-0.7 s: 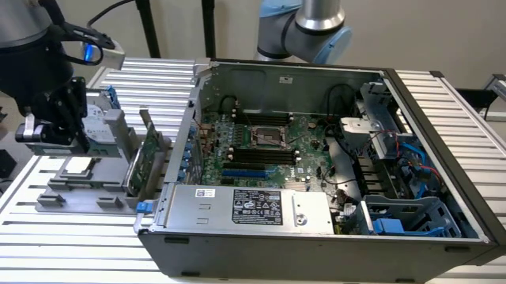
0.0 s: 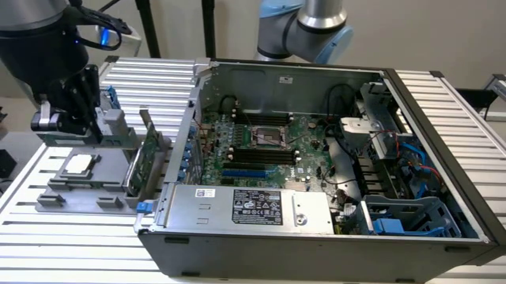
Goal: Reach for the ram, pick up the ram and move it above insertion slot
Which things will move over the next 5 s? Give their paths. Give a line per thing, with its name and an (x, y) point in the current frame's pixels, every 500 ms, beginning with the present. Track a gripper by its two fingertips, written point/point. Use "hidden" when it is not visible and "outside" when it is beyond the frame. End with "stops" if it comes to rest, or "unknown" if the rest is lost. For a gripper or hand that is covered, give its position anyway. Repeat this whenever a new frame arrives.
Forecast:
green RAM stick: (88, 140) (100, 133) (113, 127) (128, 123) (143, 120) (159, 118) (178, 119) (195, 120) (210, 120) (224, 120) (240, 117)
gripper: (106, 141)/(105, 143) (120, 132)/(119, 134) (135, 125)/(135, 127) (151, 118)/(151, 120) (168, 116)/(168, 118) (185, 117)/(185, 118) (201, 117)/(201, 119) (218, 117)/(218, 119) (234, 118)/(234, 119) (249, 118)/(250, 120) (261, 115)/(261, 117)

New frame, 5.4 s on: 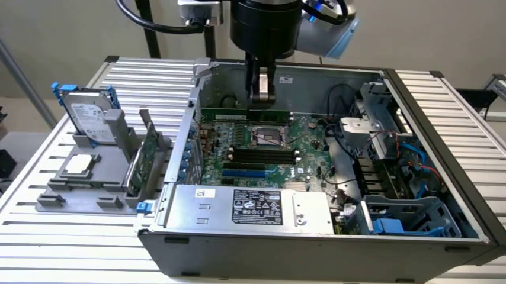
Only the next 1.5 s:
green RAM stick: (246, 116) (254, 115) (261, 115) (266, 114)
gripper: (268, 113)/(268, 115) (276, 113)/(276, 115) (282, 113)/(282, 114) (287, 112)/(287, 113)

